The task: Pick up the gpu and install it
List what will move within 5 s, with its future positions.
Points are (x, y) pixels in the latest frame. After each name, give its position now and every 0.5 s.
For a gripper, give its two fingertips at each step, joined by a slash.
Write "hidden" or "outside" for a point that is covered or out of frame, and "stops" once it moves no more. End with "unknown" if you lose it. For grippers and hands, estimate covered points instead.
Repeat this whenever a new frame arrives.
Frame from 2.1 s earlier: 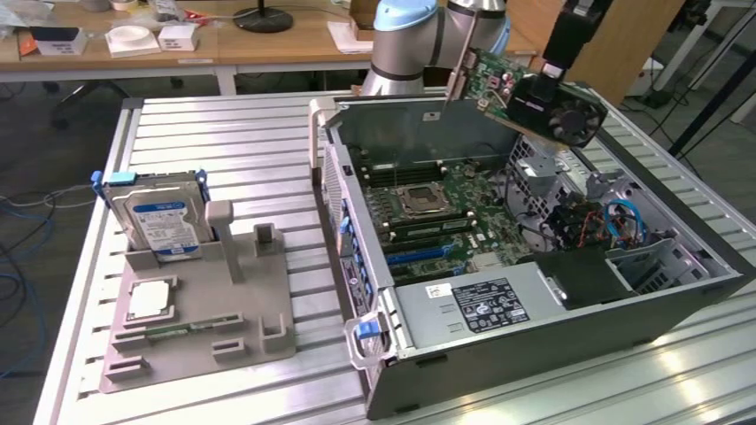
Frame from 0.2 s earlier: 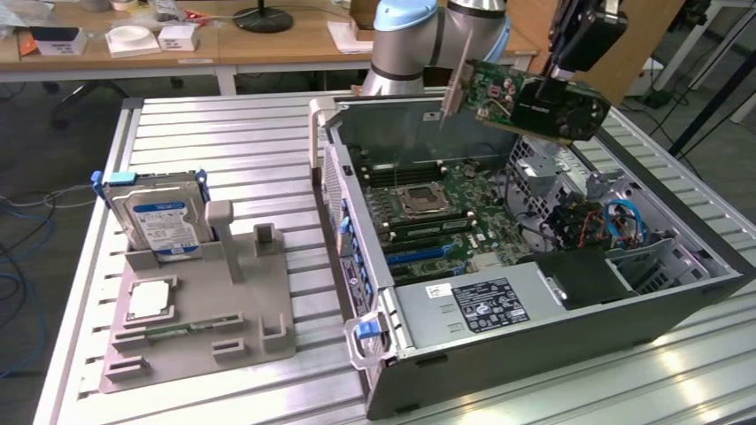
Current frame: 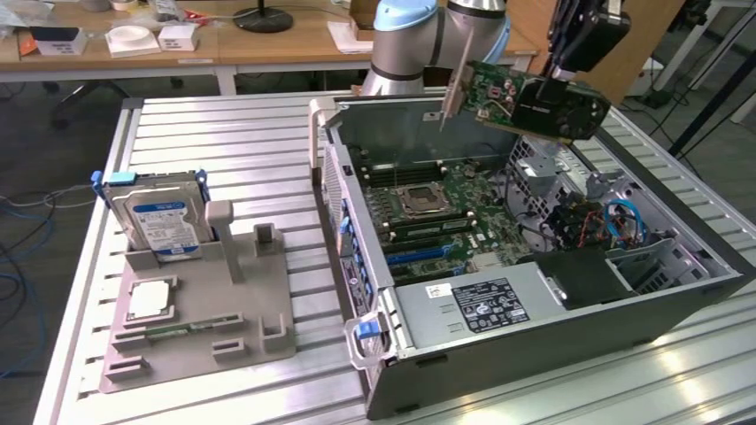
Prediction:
green graphics card with black fan: (530, 100) (529, 102) (527, 104) (525, 107) (522, 111) (519, 115) (516, 119) (515, 122) (513, 124) (513, 125) (509, 131)
gripper: (544, 91)/(546, 98) (544, 91)/(548, 99) (542, 92)/(547, 100) (539, 94)/(544, 102) (536, 97)/(542, 105) (533, 101)/(540, 109) (530, 106)/(538, 114) (528, 109)/(536, 117) (526, 110)/(534, 119) (525, 113)/(532, 122) (522, 120)/(528, 129)

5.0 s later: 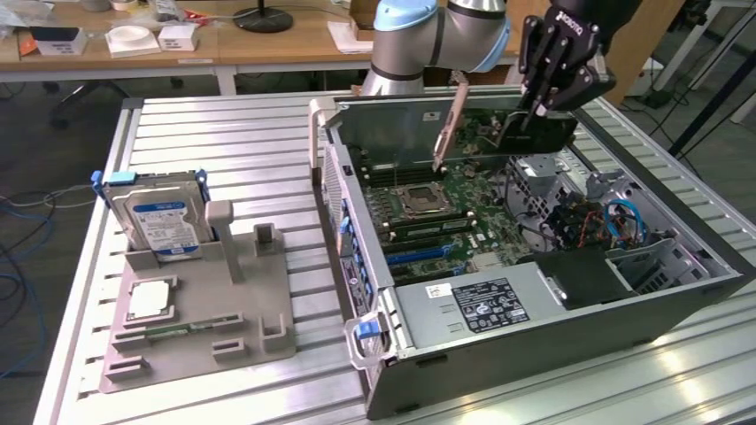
green graphics card with black fan: (509, 131) (507, 137) (503, 143) (500, 149) (495, 155) (491, 161) (488, 166) (486, 171) (483, 177) (480, 183) (477, 188)
gripper: (522, 120)/(528, 129) (518, 126)/(524, 135) (515, 133)/(520, 142) (511, 139)/(516, 148) (506, 144)/(511, 153) (503, 149)/(508, 158) (500, 155)/(505, 163) (497, 160)/(503, 169) (495, 165)/(500, 174) (492, 170)/(497, 179) (489, 175)/(495, 184)

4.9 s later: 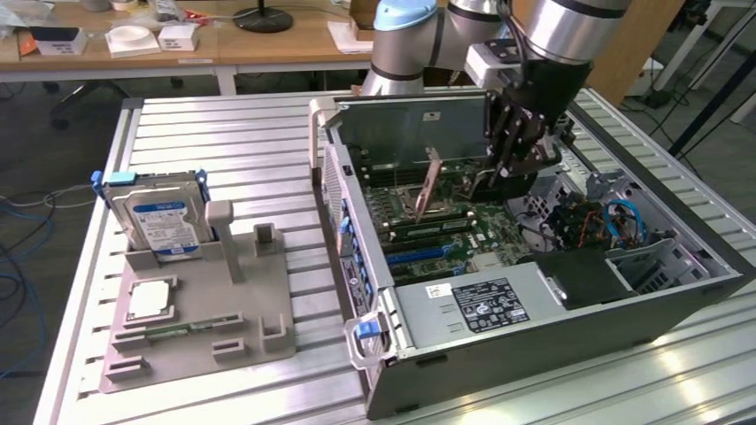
green graphics card with black fan: (477, 188) (475, 191) (473, 195) (472, 197) (469, 200) (462, 202) (455, 208) (448, 214) (442, 223) (431, 232) (424, 236)
gripper: (490, 174)/(495, 183) (488, 179)/(493, 188) (486, 185)/(492, 194) (486, 188)/(491, 197) (485, 189)/(490, 197) (475, 192)/(479, 200) (472, 196)/(476, 205) (458, 204)/(462, 213) (455, 215)/(460, 224) (439, 222)/(443, 231) (430, 225)/(434, 234)

